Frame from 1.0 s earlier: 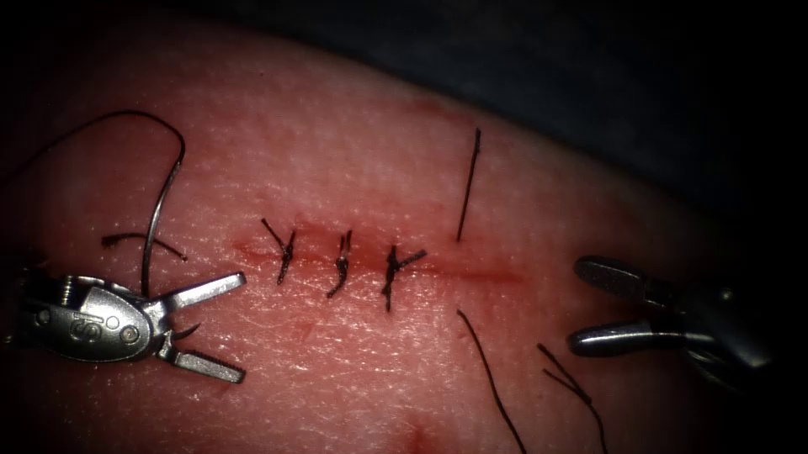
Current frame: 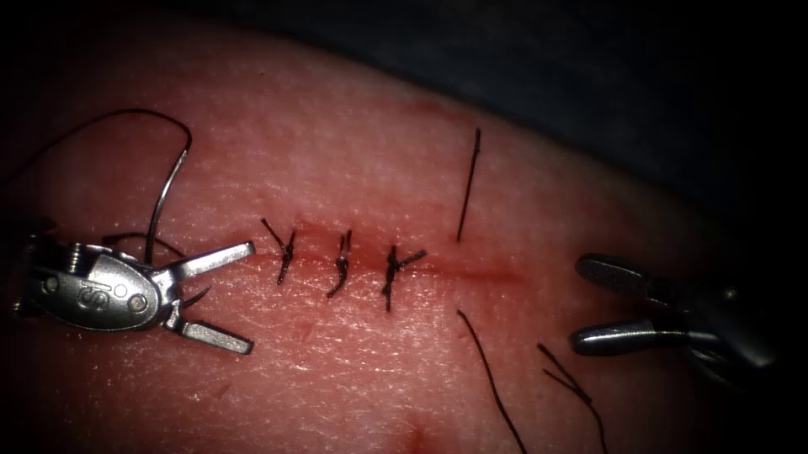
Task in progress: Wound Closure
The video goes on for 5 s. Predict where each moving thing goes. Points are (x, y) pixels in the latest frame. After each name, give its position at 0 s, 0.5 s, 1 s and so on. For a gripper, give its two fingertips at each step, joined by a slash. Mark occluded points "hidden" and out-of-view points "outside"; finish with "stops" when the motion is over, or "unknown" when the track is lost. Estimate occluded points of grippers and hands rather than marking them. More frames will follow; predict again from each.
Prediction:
curved suture needle: (169, 232) (181, 202) (189, 236) (189, 244) (189, 252) stops
left gripper: (251, 248)/(251, 348) (254, 194)/(250, 301) (289, 270)/(288, 353) (226, 256)/(232, 371) (163, 242)/(177, 388) (143, 243)/(160, 413) (277, 297)/(280, 452) (432, 340)/(399, 452) (530, 378)/(495, 452) (572, 409)/(542, 452) (549, 423)/(541, 440)
right gripper: (578, 265)/(572, 340) (578, 264)/(572, 340) (574, 271)/(567, 349) (568, 272)/(561, 351) (562, 273)/(556, 352) (562, 259)/(557, 337) (581, 194)/(580, 271) (585, 175)/(581, 251) (595, 192)/(593, 267) (597, 197)/(596, 274) (587, 224)/(586, 301)

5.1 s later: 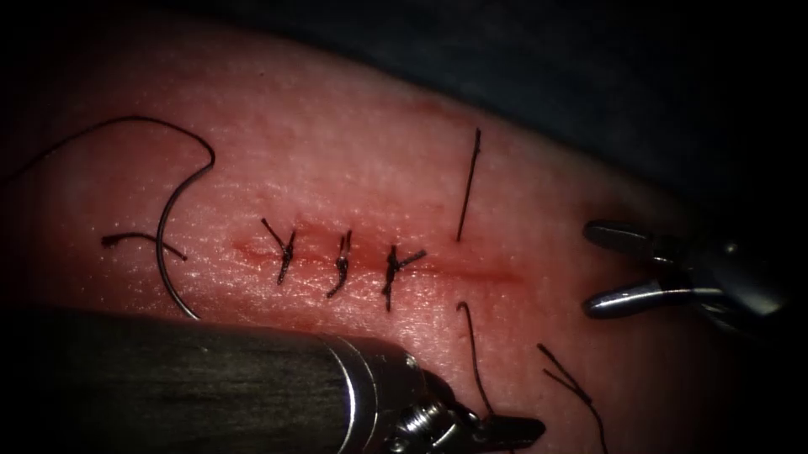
long black suture thread: (468, 319) (458, 310) (456, 304) (455, 300) (454, 298) (458, 296) (466, 291) (472, 286) (475, 279) (465, 280) (458, 282)
left gripper: (544, 426)/(540, 438) (520, 385)/(515, 398) (501, 333)/(495, 349) (503, 335)/(496, 351) (503, 337)/(497, 353) (502, 329)/(491, 367) (502, 310)/(478, 399) (492, 311)/(461, 427) (466, 342)/(438, 449) (498, 382)/(470, 452) (497, 412)/(469, 452)
right gripper: (585, 230)/(585, 306) (553, 225)/(553, 306) (508, 221)/(509, 303) (446, 235)/(451, 316) (410, 256)/(414, 311) (416, 266)/(416, 284) (429, 248)/(429, 265) (439, 227)/(439, 243) (443, 202)/(443, 216) (430, 206)/(430, 220) (425, 210)/(425, 224)

